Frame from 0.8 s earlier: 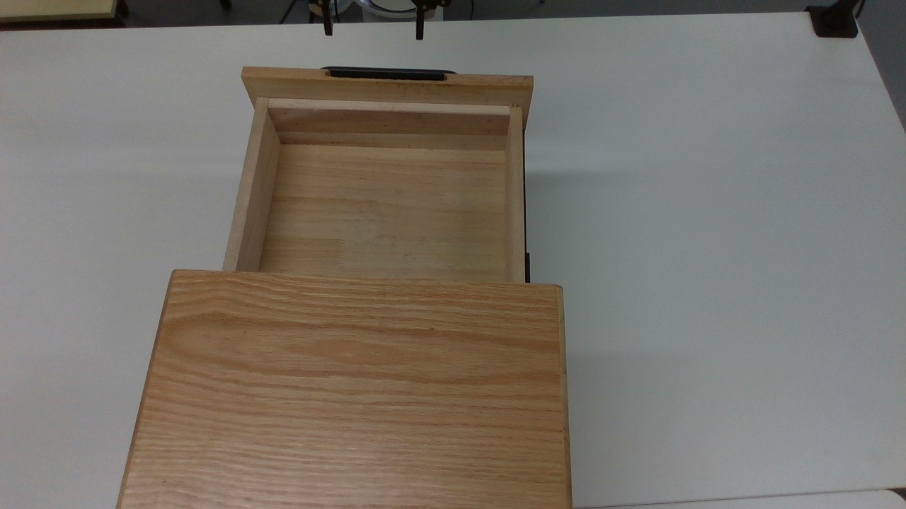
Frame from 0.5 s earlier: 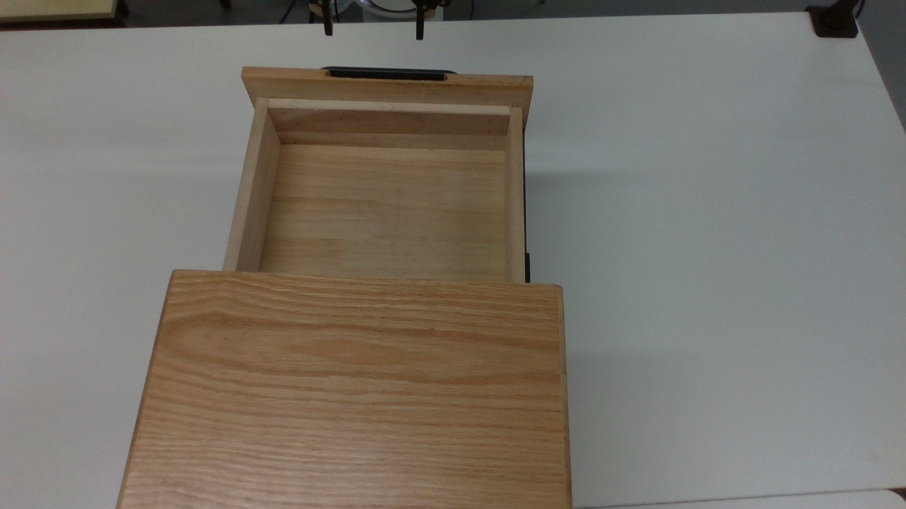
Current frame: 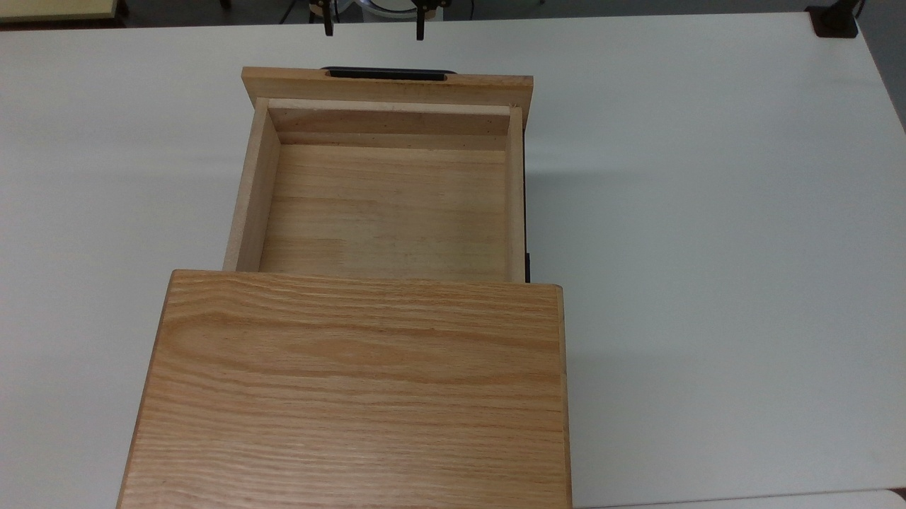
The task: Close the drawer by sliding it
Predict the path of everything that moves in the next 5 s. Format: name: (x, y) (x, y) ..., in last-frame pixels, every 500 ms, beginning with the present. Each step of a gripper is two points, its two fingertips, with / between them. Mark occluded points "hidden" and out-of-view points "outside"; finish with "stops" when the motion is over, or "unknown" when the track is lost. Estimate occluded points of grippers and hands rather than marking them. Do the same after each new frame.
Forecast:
wooden drawer with black handle: (382, 195) (382, 195) (382, 195) (382, 196) (380, 210) (376, 268) (369, 345) (364, 398) stops
black robot gripper: (328, 34)/(420, 38) (334, 31)/(423, 35) (349, 34)/(405, 35) (365, 47)/(389, 46) (380, 96)/(388, 96) (380, 155)/(388, 155) (363, 231)/(371, 231) (341, 277)/(349, 277) (332, 255)/(341, 256) (349, 128)/(357, 129) (371, 34)/(378, 34)

